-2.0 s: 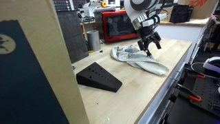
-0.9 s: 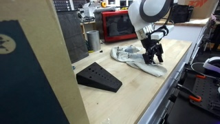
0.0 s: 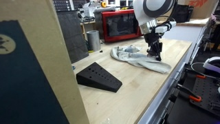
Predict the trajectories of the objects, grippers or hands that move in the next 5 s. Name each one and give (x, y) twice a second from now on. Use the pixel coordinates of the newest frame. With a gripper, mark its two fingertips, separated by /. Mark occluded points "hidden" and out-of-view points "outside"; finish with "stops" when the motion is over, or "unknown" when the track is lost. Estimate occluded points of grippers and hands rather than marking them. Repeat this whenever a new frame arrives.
white patterned towel: (139, 59) (143, 56) (150, 50) (158, 48) (156, 47) (148, 51) stops
gripper: (159, 61)/(159, 61) (164, 50)/(164, 50) (175, 36)/(175, 36) (181, 25)/(181, 25) (170, 23)/(170, 23) (164, 24)/(164, 27) (163, 28)/(160, 33) (154, 40)/(145, 43) (143, 45)/(131, 45) (134, 46)/(122, 46) (129, 48)/(118, 47)

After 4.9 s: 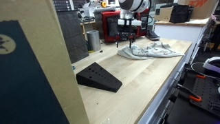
white patterned towel: (148, 51) (148, 51) (148, 51) (148, 51) (148, 51) (147, 51) (145, 50) (146, 50) (146, 63) stops
gripper: (130, 48)/(118, 48) (130, 48)/(119, 47) (133, 49)/(122, 49) (132, 51)/(127, 51) (128, 50)/(128, 50) (123, 40)/(123, 40) (121, 36)/(120, 36) (124, 36)/(123, 36) (132, 38)/(130, 38) (143, 35)/(134, 33) (150, 42)/(140, 43)

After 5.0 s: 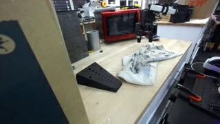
white patterned towel: (146, 64) (146, 64) (146, 64) (146, 64) (148, 60) (149, 57) stops
gripper: (150, 42)/(140, 43) (152, 48)/(143, 50) (162, 51)/(153, 54) (163, 54)/(155, 57) (158, 53)/(156, 54) (156, 48)/(156, 48) (157, 46)/(152, 48) (161, 36)/(151, 40) (154, 38)/(145, 42) (150, 43)/(140, 45) (146, 45)/(136, 47)

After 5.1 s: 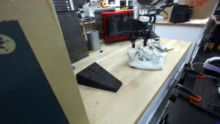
white patterned towel: (149, 56) (149, 56) (149, 56) (149, 56) (149, 56) (149, 56) (149, 56) (149, 56) (148, 56) (146, 56) (144, 56)
gripper: (145, 46)/(134, 48) (138, 48)/(128, 50) (134, 50)/(124, 51) (136, 49)/(126, 51) (139, 49)/(129, 52) (137, 51)/(131, 52) (134, 50)/(133, 50) (132, 50)/(132, 50) (125, 49)/(124, 49) (120, 49)/(120, 49) (116, 46)/(115, 46)

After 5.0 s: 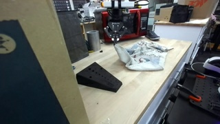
white patterned towel: (144, 56) (142, 57) (140, 58) stops
gripper: (116, 46)/(115, 46) (109, 46)/(109, 46) (105, 46)/(105, 46) (106, 37)/(98, 37) (133, 28)/(118, 29) (150, 43)/(139, 47) (154, 57)/(148, 62) (156, 58)/(151, 64) (155, 59)/(151, 65) (146, 61)/(142, 64) (146, 62)/(143, 65)

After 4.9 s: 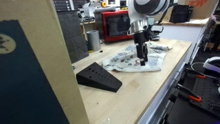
white patterned towel: (138, 58) (138, 58) (138, 58) (138, 59) (138, 59) (138, 59) (139, 60) (139, 61) (140, 65) stops
gripper: (146, 62)/(143, 65) (144, 61)/(142, 65) (144, 63)/(143, 68) (144, 64)/(143, 68) (144, 67)/(143, 68) (145, 66)/(145, 68) (149, 68)/(149, 69) (149, 71)/(149, 71) (151, 73)/(154, 75) (143, 53)/(146, 53) (144, 51)/(141, 52)

